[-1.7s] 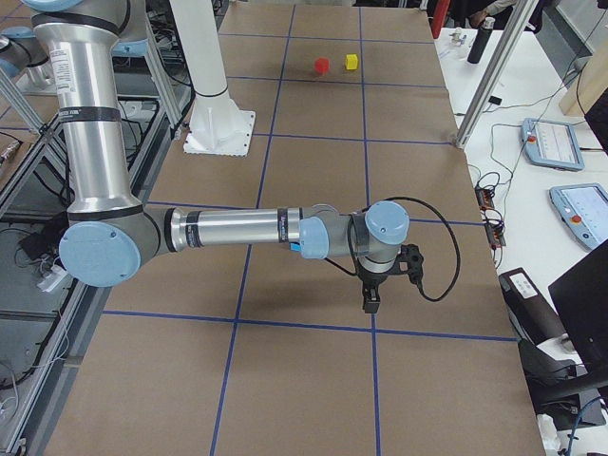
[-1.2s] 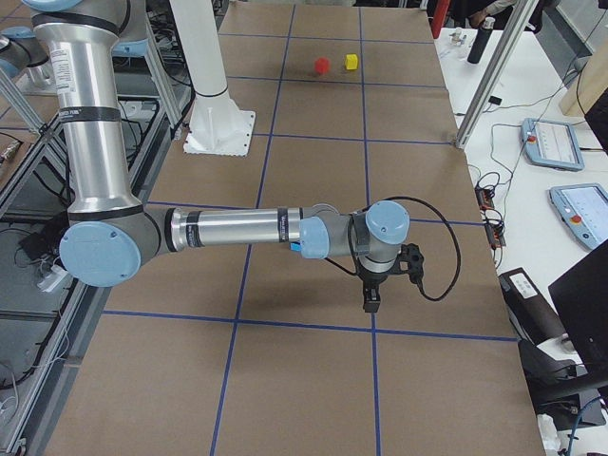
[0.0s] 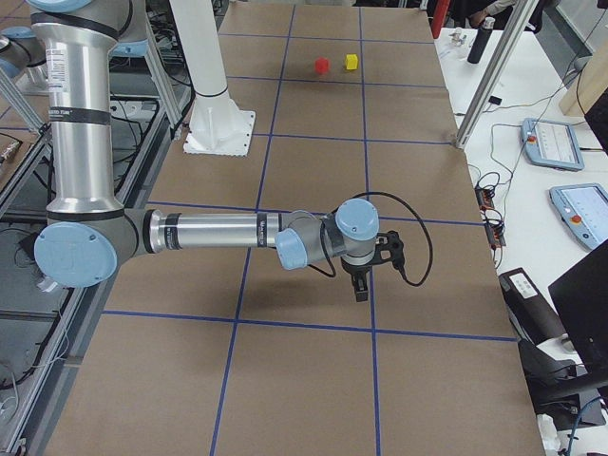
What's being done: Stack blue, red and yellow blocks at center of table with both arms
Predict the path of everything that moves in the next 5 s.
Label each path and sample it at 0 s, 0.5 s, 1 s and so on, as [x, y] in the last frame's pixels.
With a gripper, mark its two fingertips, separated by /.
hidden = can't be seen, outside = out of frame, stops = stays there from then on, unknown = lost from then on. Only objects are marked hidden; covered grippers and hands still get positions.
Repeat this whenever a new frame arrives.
blue block: hidden hidden [299, 242] [299, 242] [299, 242] [299, 242] [299, 242] [311, 221] [330, 186] [348, 151] [347, 136]
robot's right gripper: [354, 264]/[360, 295] [336, 238]/[337, 265] [318, 216]/[316, 240] [307, 219]/[305, 243] [299, 227]/[298, 250] [297, 228]/[296, 251] [297, 229]/[296, 251] [301, 230]/[301, 244] [326, 200]/[325, 213] [354, 143]/[355, 153] [347, 127]/[348, 136]

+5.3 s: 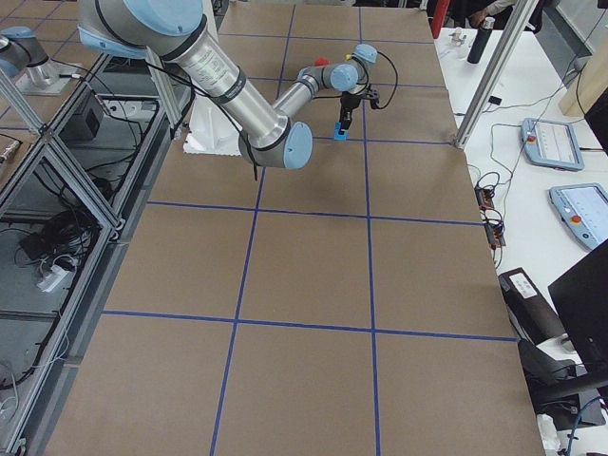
robot's left gripper: outside outside outside outside outside [342, 8]/[341, 17] [333, 29]/[331, 39] [328, 42]/[322, 52] [327, 47]/[319, 57] [327, 51]/[319, 60] [327, 54]/[320, 63]
robot's right gripper: [340, 126]/[341, 134] [340, 124]/[340, 132] [338, 125]/[337, 133] [338, 120]/[337, 132] [348, 117]/[347, 132] [363, 150]/[367, 167] [368, 178]/[375, 197] [368, 184]/[375, 203] stops

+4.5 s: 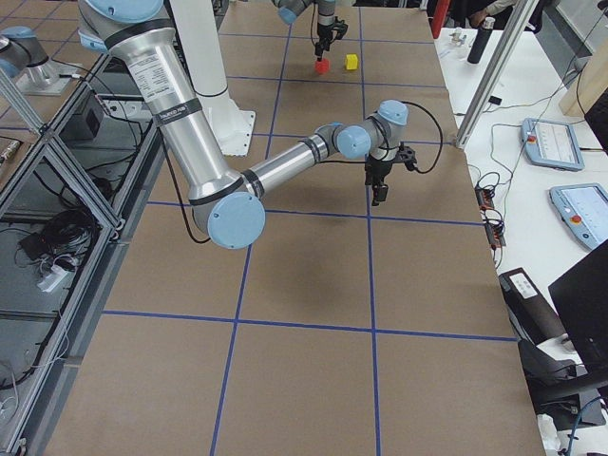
red block: [322, 66] [322, 66] [322, 66] [321, 66] [322, 70] [327, 81] [333, 92] [336, 102] [336, 109] [336, 116] [336, 120]
robot's left gripper: [327, 51]/[319, 60] [327, 54]/[320, 64] [326, 56]/[319, 66] [325, 58]/[318, 67] [321, 61]/[316, 66] [322, 58]/[318, 64] [331, 73]/[329, 80] [339, 103]/[338, 111] [336, 111]/[334, 118] stops

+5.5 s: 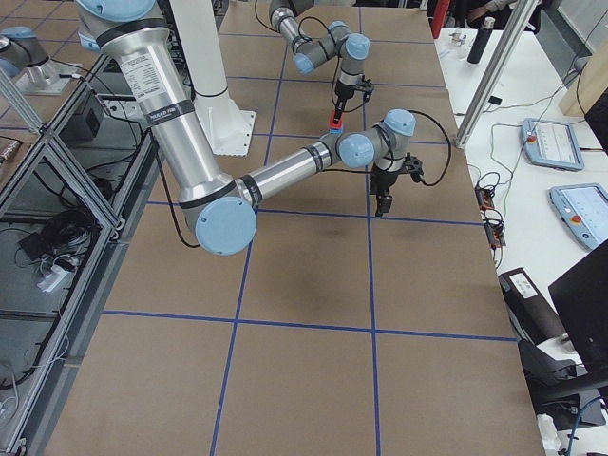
robot's left gripper: [338, 115]/[335, 123] [339, 115]/[337, 123] [340, 114]/[338, 123] [342, 109]/[338, 122] [347, 74]/[343, 85] [355, 31]/[351, 42] [355, 34]/[355, 45] [355, 44]/[357, 55] [351, 52]/[352, 63] stops

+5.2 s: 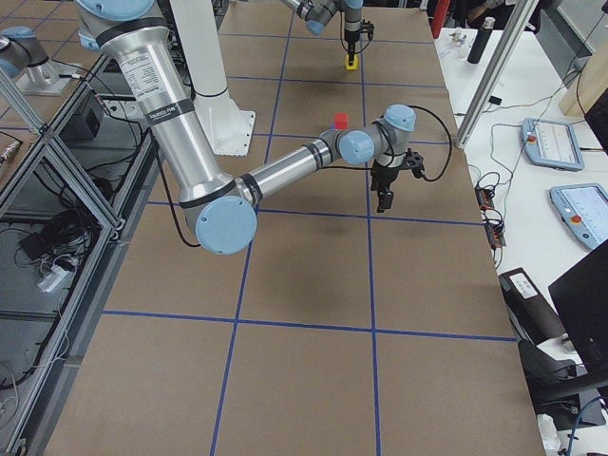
yellow block: [351, 62] [353, 61] [355, 60] [356, 60] [352, 77] [349, 93] [345, 108] [343, 110] stops
robot's left gripper: [351, 55]/[350, 64] [353, 51]/[353, 58] [363, 37]/[364, 44] [350, 64]/[350, 71] [344, 95]/[344, 103] [345, 102]/[345, 111] [344, 103]/[344, 111] [341, 105]/[341, 113] [339, 106]/[339, 114] [339, 106]/[339, 114] [339, 100]/[339, 115]

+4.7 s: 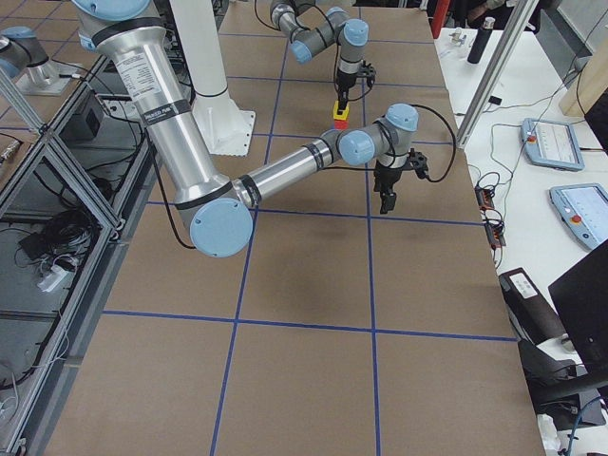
robot's left gripper: [339, 105]/[339, 114] [339, 100]/[339, 114] [338, 71]/[336, 83] [353, 18]/[349, 30] outside outside/[356, 0] outside stops
robot's right gripper: [377, 192]/[383, 212] [378, 192]/[384, 212] [377, 198]/[382, 219] [381, 212]/[385, 234] [381, 247]/[383, 273] [371, 273]/[369, 304] [364, 284]/[359, 316] [353, 293]/[345, 326] [349, 288]/[342, 321] [349, 283]/[346, 316] [349, 283]/[347, 316]

